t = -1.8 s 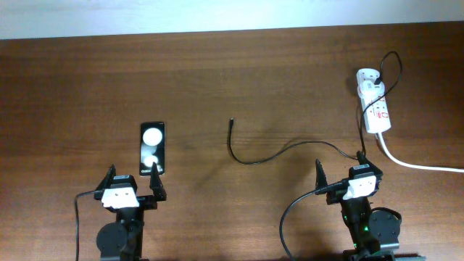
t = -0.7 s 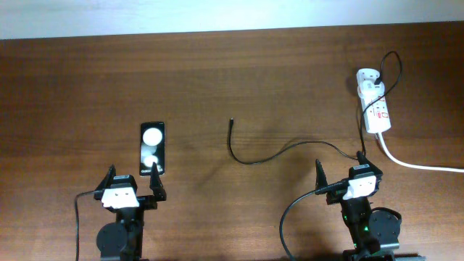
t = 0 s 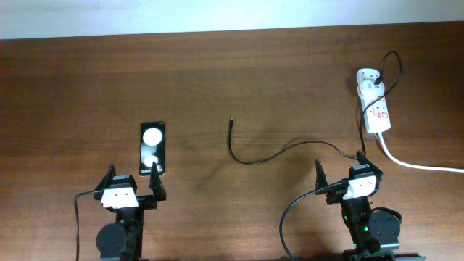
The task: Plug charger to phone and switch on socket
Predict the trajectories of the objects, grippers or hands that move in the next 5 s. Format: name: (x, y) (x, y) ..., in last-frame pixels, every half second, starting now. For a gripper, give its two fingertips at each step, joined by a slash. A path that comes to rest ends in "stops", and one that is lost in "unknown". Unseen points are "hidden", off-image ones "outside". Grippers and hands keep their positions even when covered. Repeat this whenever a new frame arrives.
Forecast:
robot's left gripper: (114, 167)/(153, 163) (119, 142)/(158, 142) (134, 130)/(168, 132) (135, 146)/(167, 146) (137, 153)/(168, 153) (138, 149)/(169, 149) stops

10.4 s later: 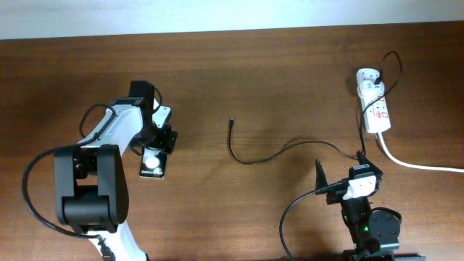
robot's left gripper: (146, 149)/(173, 155) (148, 148)/(172, 150) (152, 146)/(176, 145) (152, 146)/(178, 144) (152, 146)/(179, 145) (152, 147)/(179, 148) (150, 150)/(176, 150) stops

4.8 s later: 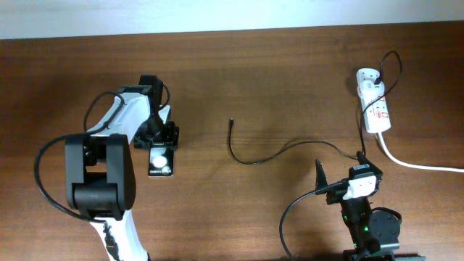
black smartphone: (162, 149) (163, 150) (167, 132) (188, 120) (211, 110) (214, 115) (221, 102) (221, 99) (213, 92) stops
robot's left gripper: (151, 151)/(174, 151) (153, 152)/(176, 152) (156, 128)/(179, 127) (184, 116)/(202, 111) (204, 114)/(217, 102) (206, 121)/(218, 104) (219, 111)/(221, 84) (220, 109)/(220, 80) (210, 104)/(208, 74) stops

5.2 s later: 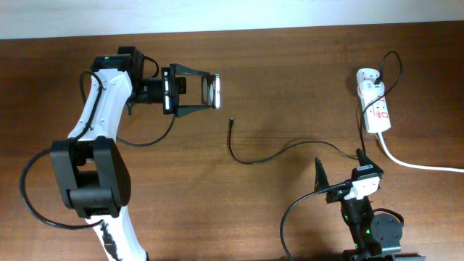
black smartphone: (211, 91) (211, 92) (211, 93) (211, 94) (210, 98) (210, 99) (209, 108) (204, 120) (202, 126) (206, 128) (208, 128)
robot's left gripper: (209, 103)/(208, 74) (209, 105)/(209, 75) (209, 105)/(209, 75) (209, 106)/(209, 76) (207, 111)/(209, 83) (207, 111)/(209, 83) (209, 120)/(215, 93) (198, 131)/(207, 107) (192, 136)/(201, 112) (201, 139)/(212, 116) (204, 138)/(214, 114)
robot's right gripper: (317, 158)/(356, 150) (317, 148)/(356, 136) (320, 136)/(356, 129) (303, 144)/(329, 147) (302, 144)/(328, 147) (302, 144)/(328, 147) (299, 137)/(319, 142) (269, 122)/(286, 126) (228, 124)/(244, 130) (219, 129)/(235, 135) (214, 128)/(223, 132)

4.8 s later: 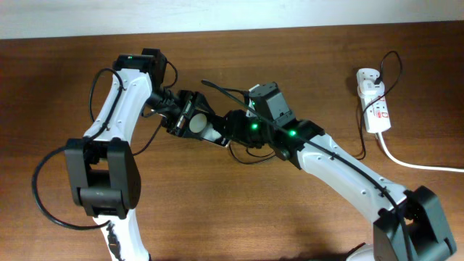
black smartphone: (207, 128) (210, 128) (213, 130) (236, 127) (271, 119) (309, 127) (316, 110) (308, 94) (304, 92) (301, 91) (287, 94)
robot's left gripper: (202, 138)/(213, 115) (204, 138)/(214, 114) (204, 137)/(214, 113) (205, 134)/(218, 111) (210, 120)/(227, 94) (204, 120)/(224, 96) (204, 120)/(224, 95) (204, 116)/(224, 93) (204, 113)/(224, 91) (228, 87)/(238, 73) (260, 84)/(269, 71)
robot's right gripper: (215, 127)/(226, 132) (212, 129)/(219, 132) (215, 131)/(216, 131) (227, 129)/(227, 129) (282, 120)/(283, 120) (330, 131)/(331, 131) (334, 119)/(334, 119) (312, 92)/(312, 92) (315, 91)/(315, 91) (302, 100)/(302, 100) (285, 105)/(285, 105)

